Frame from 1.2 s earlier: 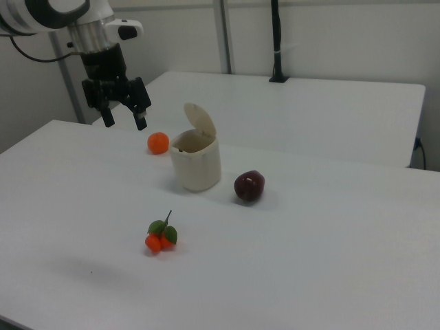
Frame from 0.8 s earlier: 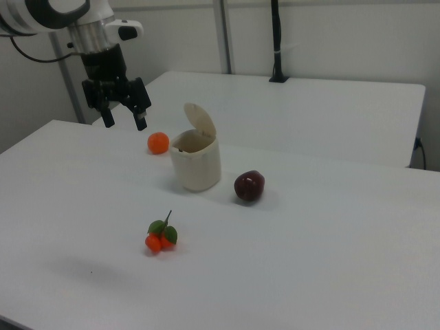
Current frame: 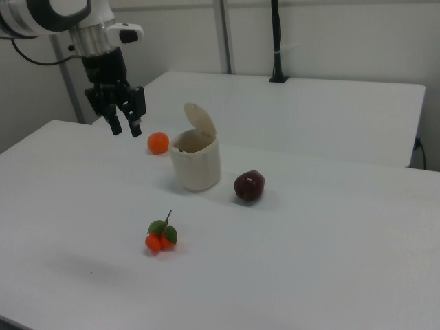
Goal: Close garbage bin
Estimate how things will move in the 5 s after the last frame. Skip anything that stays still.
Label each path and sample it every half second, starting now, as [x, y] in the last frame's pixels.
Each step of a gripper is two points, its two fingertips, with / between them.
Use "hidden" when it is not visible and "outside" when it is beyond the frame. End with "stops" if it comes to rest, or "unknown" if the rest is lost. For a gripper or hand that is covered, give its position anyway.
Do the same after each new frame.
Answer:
cream garbage bin lid: [200, 120] [200, 120] [200, 120] [200, 120] [199, 121] [198, 122] [197, 123] [195, 128] [195, 135] [194, 141] [194, 141]
gripper: [138, 134]/[120, 133] [135, 133]/[134, 133] [159, 123]/[158, 123] [182, 104]/[181, 103] [198, 94]/[197, 94] [203, 100]/[203, 100] [203, 106]/[203, 106] [193, 133]/[193, 133] [189, 143]/[188, 142] stops

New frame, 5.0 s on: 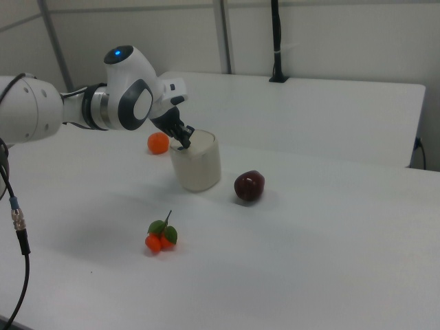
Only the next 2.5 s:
gripper: [189, 145]/[188, 145] [188, 145]/[188, 145] [187, 145]/[186, 145] [169, 134]/[169, 134] [142, 136]/[142, 136] [137, 141]/[125, 140]

